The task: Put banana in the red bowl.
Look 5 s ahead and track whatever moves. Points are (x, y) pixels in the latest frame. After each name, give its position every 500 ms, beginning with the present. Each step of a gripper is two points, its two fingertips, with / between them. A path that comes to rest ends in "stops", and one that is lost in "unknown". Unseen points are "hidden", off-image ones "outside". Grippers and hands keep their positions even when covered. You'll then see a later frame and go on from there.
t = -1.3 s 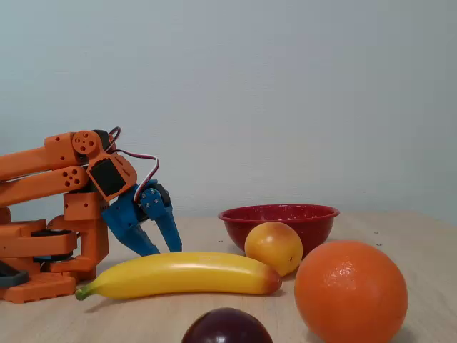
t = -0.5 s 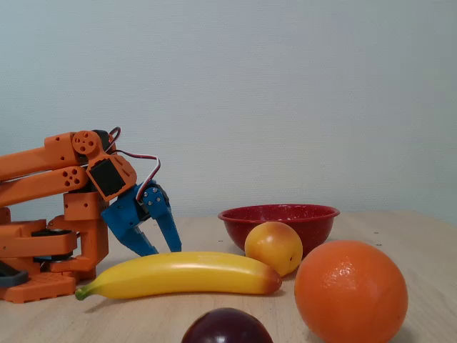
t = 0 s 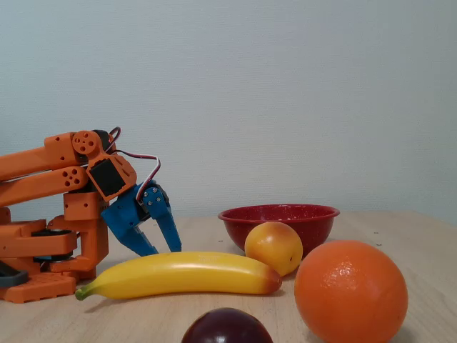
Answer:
gripper: (168, 285)/(168, 285) (168, 285)/(168, 285) (168, 285)/(168, 285) (170, 268)/(170, 268) (176, 229)/(176, 229) (171, 219)/(171, 219) (173, 196)/(173, 196) (162, 231)/(180, 225) (179, 252)/(199, 240) (187, 269)/(204, 254) (180, 265)/(197, 249)

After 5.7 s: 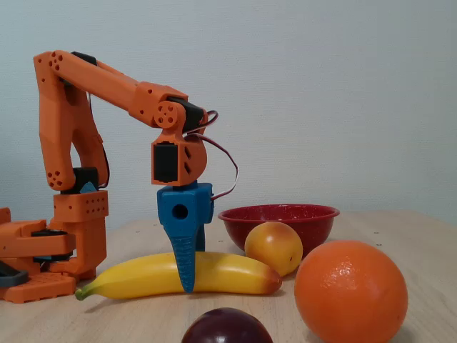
yellow banana: (184, 274) (184, 274) (183, 274) (181, 275) (174, 275) (168, 274) (162, 262) (184, 232) (210, 207) (231, 171) (243, 139)
gripper: (189, 292)/(203, 273) (192, 300)/(205, 280) (197, 303)/(206, 285) (198, 305)/(204, 292) (198, 305)/(203, 294) (182, 301)/(188, 289) (177, 289)/(183, 278) (199, 256)/(208, 249) (220, 229)/(229, 223) (251, 188)/(261, 182) (254, 151)/(264, 144)

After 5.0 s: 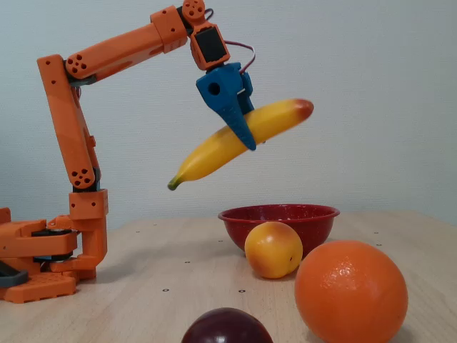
yellow banana: (243, 139) (252, 156) (271, 174) (275, 182) (279, 189) (283, 197) (290, 207) (294, 206) stops
gripper: (254, 151)/(264, 144) (261, 168)/(271, 160) (279, 184)/(290, 174) (287, 202)/(298, 193) (289, 213)/(300, 203) (292, 214)/(299, 205) (291, 231)/(302, 220) (292, 229)/(305, 215) (303, 202)/(314, 187) (288, 175)/(288, 175) (282, 148)/(282, 148)

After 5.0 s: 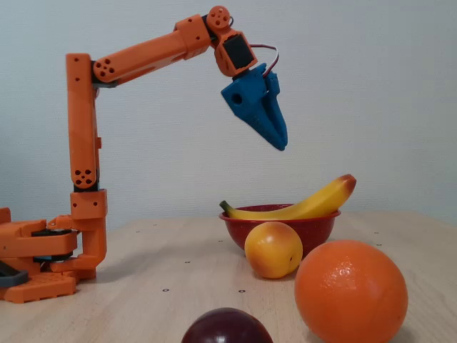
gripper: (282, 148)/(282, 148) (267, 162)/(267, 162) (248, 196)/(248, 196) (217, 237)/(217, 237) (193, 269)/(193, 269) (180, 274)/(180, 274) (169, 279)/(169, 279) stops

